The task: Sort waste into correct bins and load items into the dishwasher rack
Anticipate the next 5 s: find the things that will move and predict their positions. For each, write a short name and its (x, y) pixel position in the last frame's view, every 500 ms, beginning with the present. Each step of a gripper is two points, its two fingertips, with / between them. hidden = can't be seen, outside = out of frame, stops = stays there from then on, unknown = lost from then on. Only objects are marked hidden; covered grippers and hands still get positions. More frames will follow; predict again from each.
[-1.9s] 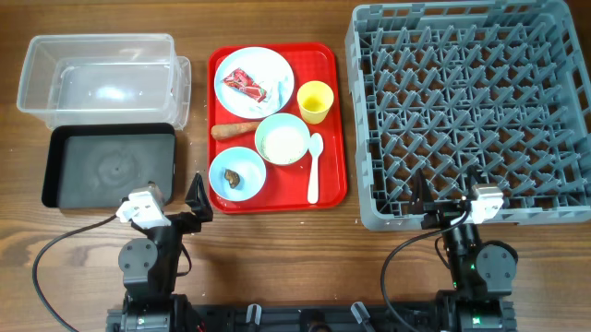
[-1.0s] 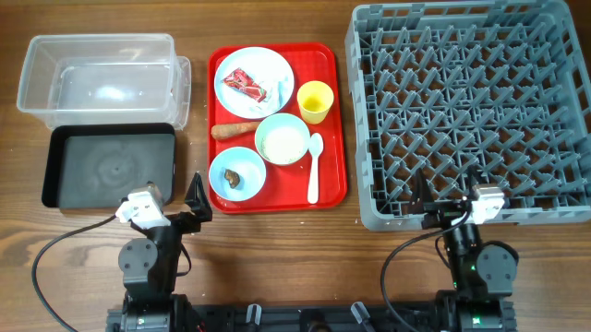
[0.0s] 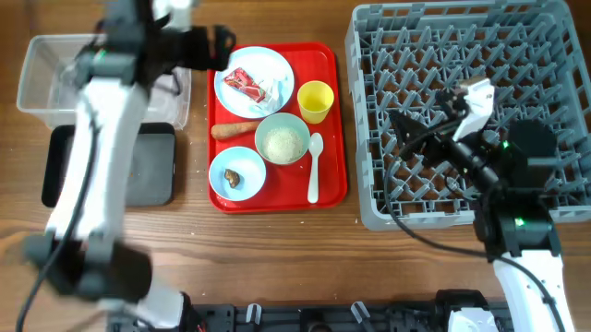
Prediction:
red wrapper: (245, 85) (245, 91) (240, 92) (151, 83) (90, 85) (87, 90) (87, 90) hidden hidden (87, 90) (87, 90)
crumpled white napkin: (271, 94) (271, 94) (267, 94) (263, 93) (260, 93) (131, 82) (131, 82) (131, 82) hidden hidden hidden
robot's left gripper: (185, 37)/(232, 44) (240, 56)/(274, 74) (262, 86)/(262, 86) (151, 3)/(151, 3) (104, 51)/(149, 45) (235, 60)/(269, 79) (256, 87)/(258, 88) (131, 26)/(131, 26) (124, 68)/(167, 51) (211, 94)/(258, 93) (241, 151)/(285, 152)
robot's right gripper: (391, 113)/(435, 95) (382, 119)/(418, 113) (382, 123)/(418, 118) (381, 125)/(418, 121) (383, 124)/(419, 121) (383, 126)/(419, 122) stops

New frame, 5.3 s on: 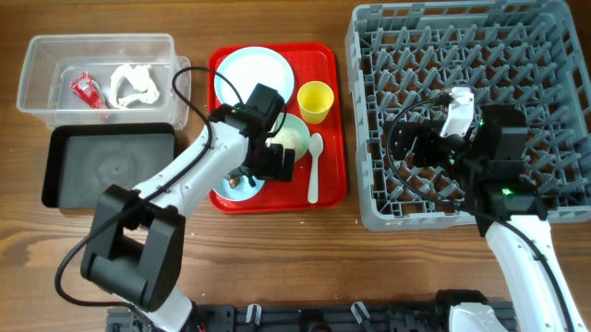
light blue bowl: (237, 173) (237, 173) (237, 173) (232, 176) (179, 167) (112, 153) (100, 139) (148, 147) (231, 166) (236, 173) (236, 173)
brown food scrap: (232, 178) (232, 178) (232, 178) (233, 184) hidden (115, 172) hidden hidden (98, 142) stops
robot's left gripper: (245, 172)/(287, 175) (251, 174)/(292, 177) (261, 179)/(281, 180) (267, 179)/(267, 179) (198, 155)/(198, 155) (113, 140)/(113, 140) (87, 129)/(87, 129) (142, 106)/(142, 106) (264, 168)/(264, 168) (269, 156)/(295, 166) (295, 149)/(310, 162)

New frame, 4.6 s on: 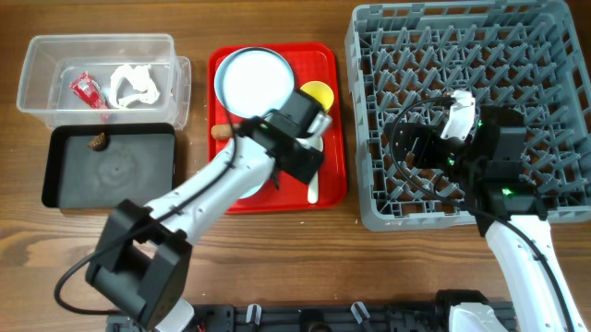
green bowl: (283, 139) (283, 139) (283, 138) hidden hidden (126, 139) (106, 147) hidden hidden hidden hidden
white rice: hidden hidden hidden hidden hidden (126, 161) (114, 179) (110, 176) stops
robot's left gripper: (288, 150)/(314, 167) (296, 149)/(309, 161) (303, 156)/(304, 157) (306, 131)/(306, 131) (180, 115)/(180, 115) (125, 130)/(125, 130) (96, 139)/(96, 139) (127, 119)/(127, 119) (309, 134)/(309, 134) (298, 141)/(316, 152) (218, 112)/(244, 111)

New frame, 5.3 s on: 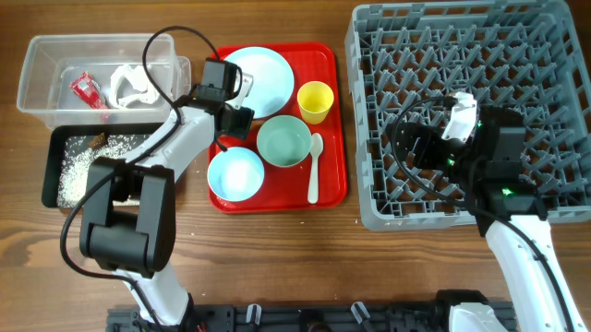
carrot: (238, 129) hidden (238, 134) (195, 134) (125, 146) (103, 173) (107, 187) stops
robot's left gripper: (223, 114)/(246, 122) (228, 122)/(250, 133) (242, 133)/(245, 134) (222, 108)/(226, 109) (108, 141)/(111, 137) (103, 191)/(97, 177) (129, 148)/(145, 117) (158, 137)/(190, 109) stops
robot's right gripper: (388, 128)/(424, 133) (388, 128)/(424, 133) (388, 128)/(424, 133) (388, 128)/(424, 133) (388, 128)/(424, 133) (388, 128)/(424, 133) (349, 116)/(385, 113) (279, 114)/(322, 106) (294, 138)/(312, 134) (307, 139)/(312, 138) (318, 122)/(318, 121)

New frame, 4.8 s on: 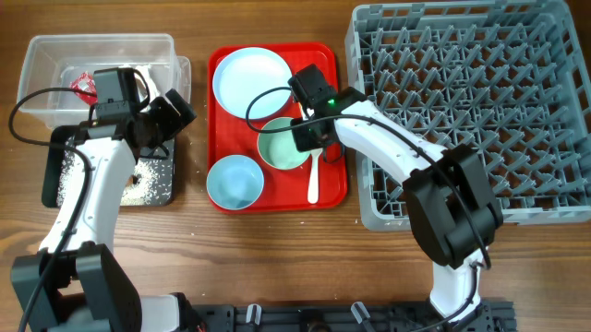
light blue bowl: (235, 182) (235, 182) (235, 182) (235, 182) (235, 182) (234, 175) (233, 167) (366, 73) (402, 79) (409, 95) hidden
green bowl: (284, 143) hidden hidden (382, 64) (380, 63) (379, 63) (378, 63) hidden hidden (378, 63) (378, 63)
robot's right gripper: (309, 138)/(310, 138) (409, 42)/(409, 42) (424, 18)/(424, 17) (376, 35)/(399, 11) (325, 61)/(354, 33) (245, 138)/(275, 136) (257, 174)/(258, 174) (390, 87)/(391, 87) (437, 86)/(437, 86) (415, 99)/(422, 96) (339, 99)/(387, 84)

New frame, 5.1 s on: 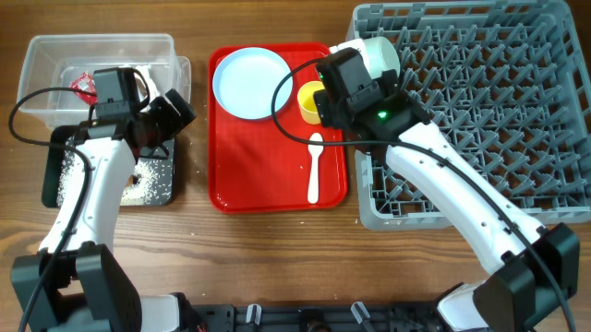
light blue plate: (252, 83) (252, 83) (252, 83) (247, 86) (228, 104) (254, 72) (300, 18) hidden hidden (436, 95) (436, 95)
robot's left gripper: (159, 137)/(191, 109) (159, 137)/(191, 109) (159, 137)/(191, 109) (159, 137)/(191, 109) (159, 137)/(191, 109) (159, 137)/(191, 109) (160, 136)/(192, 109) (160, 136)/(192, 109) (160, 136)/(192, 109) (195, 84)/(228, 74) (291, 75)/(314, 87)
robot's right gripper: (329, 98)/(377, 83) (232, 86)/(263, 77) (254, 102)/(272, 104) (264, 109)/(281, 114) (268, 113)/(269, 113) (261, 92)/(262, 92) outside (483, 23)/(483, 23) (415, 50)/(459, 21) (388, 42)/(443, 28) (377, 55)/(429, 41)

